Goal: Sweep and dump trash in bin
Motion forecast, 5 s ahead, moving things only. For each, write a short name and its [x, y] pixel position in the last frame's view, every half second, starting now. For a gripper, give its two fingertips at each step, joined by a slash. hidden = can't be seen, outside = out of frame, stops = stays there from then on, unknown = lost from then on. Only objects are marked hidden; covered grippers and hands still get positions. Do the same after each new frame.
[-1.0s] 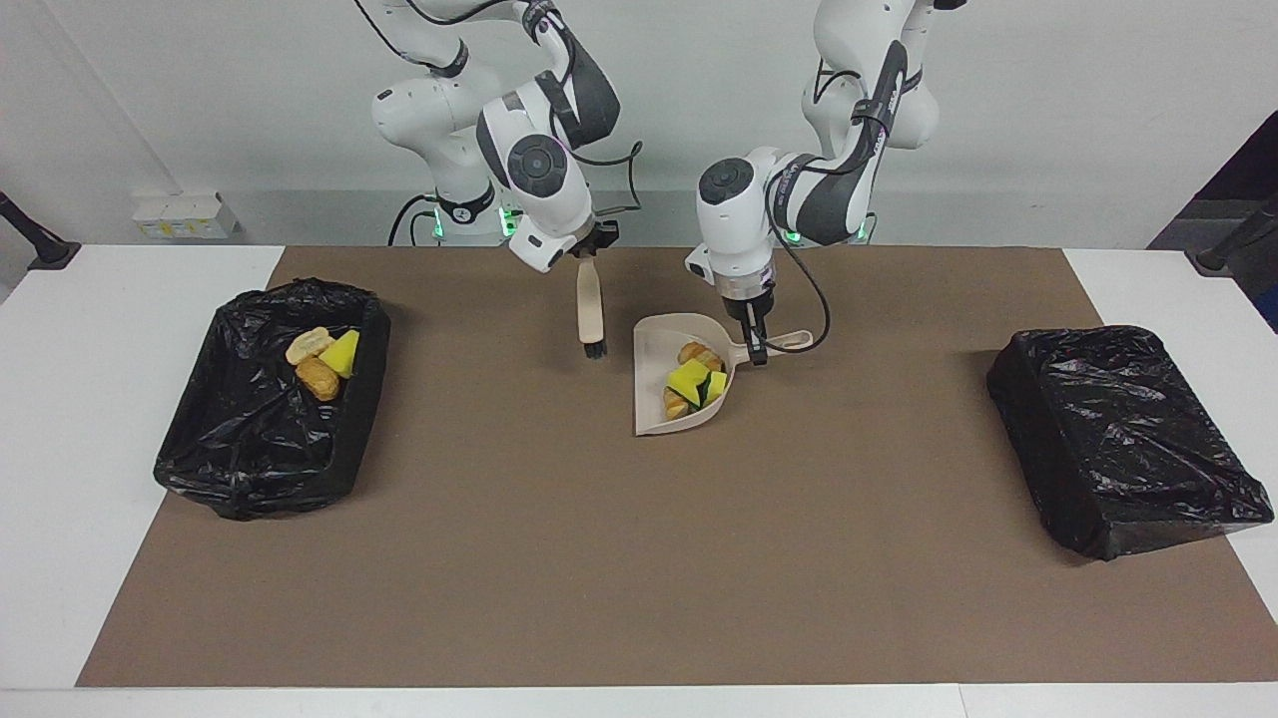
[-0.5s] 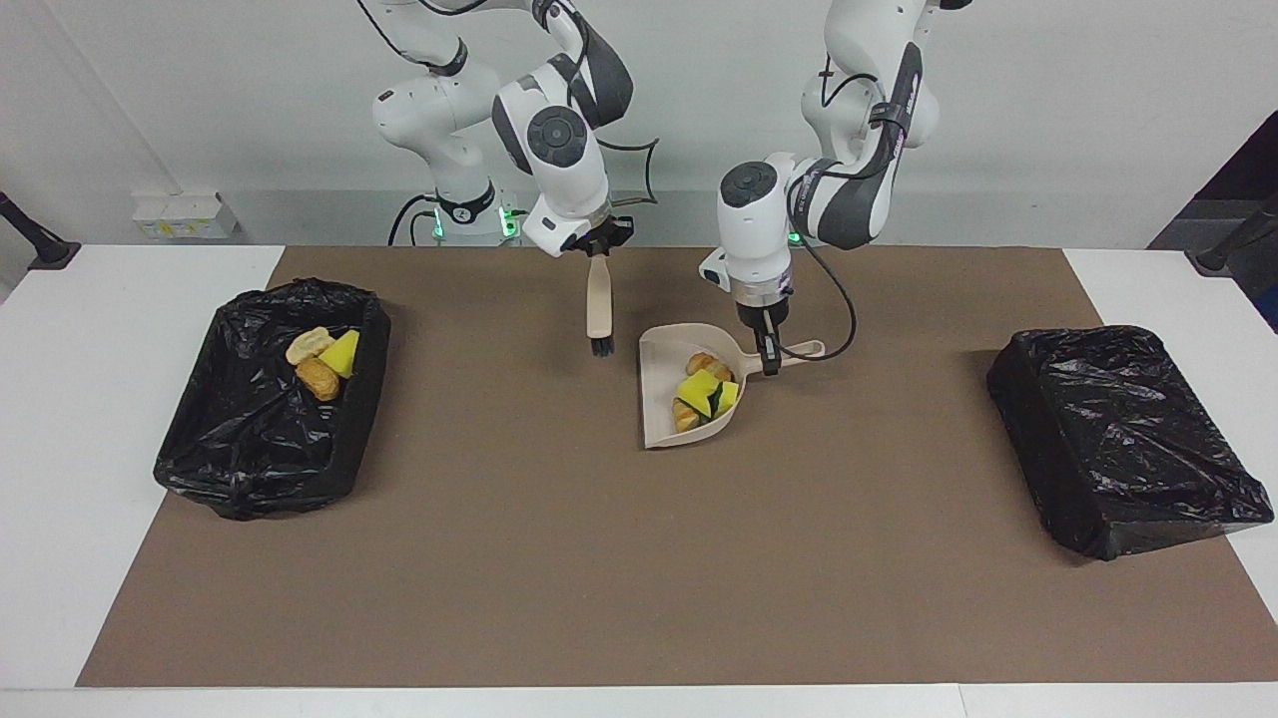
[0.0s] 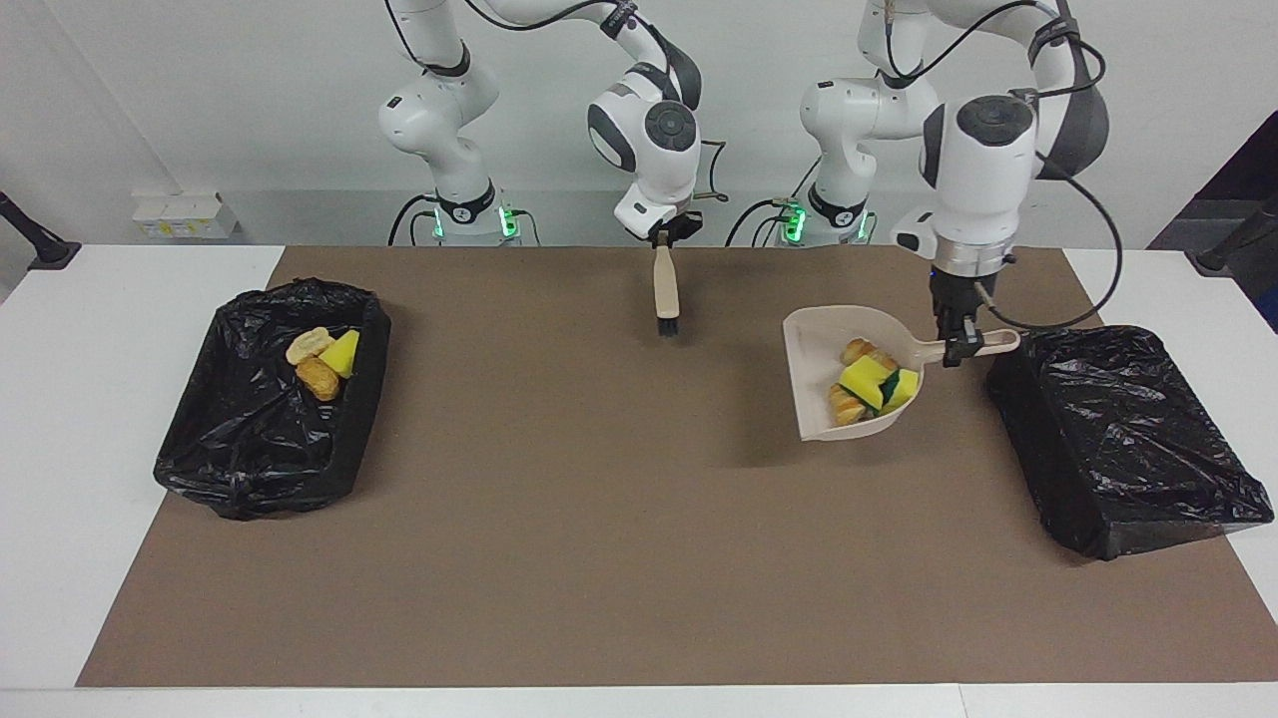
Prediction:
beige dustpan: [863, 369] [998, 362] [1100, 364] [1164, 371] [1198, 366] [1200, 355] [1121, 363] [959, 408] [819, 424] [745, 421] [716, 417]
beige brush with black bristles: [665, 281] [680, 278] [689, 285] stops
golden croissant: [867, 355] [1004, 347] [1107, 346] [1142, 358] [1124, 377] [1118, 389] hidden [1118, 389] stops
yellow-green sponge piece: [865, 379] [1014, 369] [1120, 370] [1141, 386] [1095, 393] [1062, 381] hidden hidden [1062, 381] stops
yellow-green sponge piece: [899, 387] [1055, 375] [1166, 378] [1185, 391] [1137, 404] [1106, 407] hidden [1106, 407] stops
small bread piece: [847, 405] [994, 398] [1100, 401] [1127, 419] [1096, 431] [1078, 425] hidden [1078, 425] stops
robot's left gripper: [941, 350]/[947, 365] [1093, 326]/[1106, 342] [1219, 306]/[1236, 321] [1267, 324]/outside outside outside [1238, 304]/[1252, 322] [1039, 352]/[1053, 368] [863, 358]/[880, 369] [748, 348]/[767, 353] [699, 349]/[717, 350]
robot's right gripper: [655, 246]/[668, 245] [672, 244]/[684, 244] [677, 248]/[690, 247] [681, 259]/[693, 258] [668, 251]/[709, 246] [616, 270]/[668, 262] [500, 319]/[558, 305] [405, 332]/[469, 319] [298, 321]/[369, 317] [223, 270]/[297, 273] [243, 251]/[315, 257]

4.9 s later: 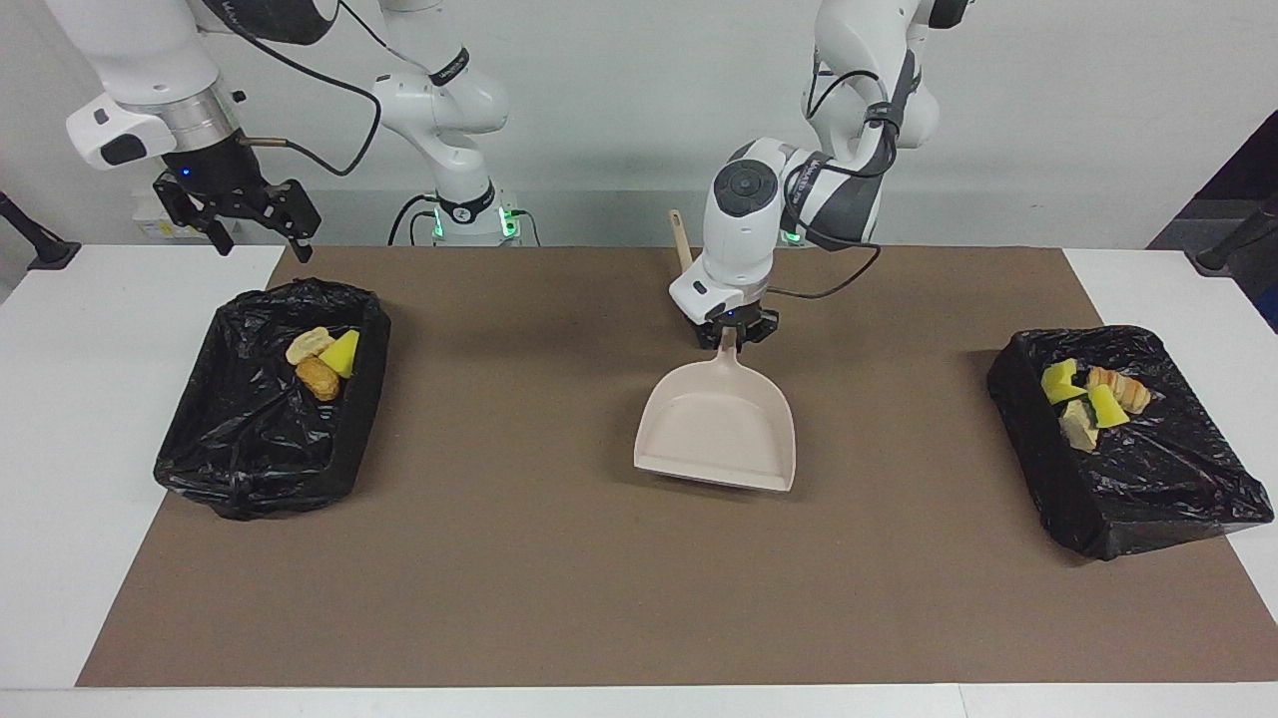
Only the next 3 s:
beige dustpan: [717, 417] [713, 417] [687, 417] stops
robot's left gripper: [709, 347]/[727, 349] [682, 356]/[700, 357] [675, 354]/[693, 355] [674, 357]/[709, 357] [758, 336]/[817, 340] [911, 295]/[982, 303] [945, 266]/[1019, 277]
robot's right gripper: [237, 249]/[310, 256] [258, 262]/[329, 266] [274, 272]/[346, 273] [275, 272]/[347, 273] [287, 268]/[358, 270] stops

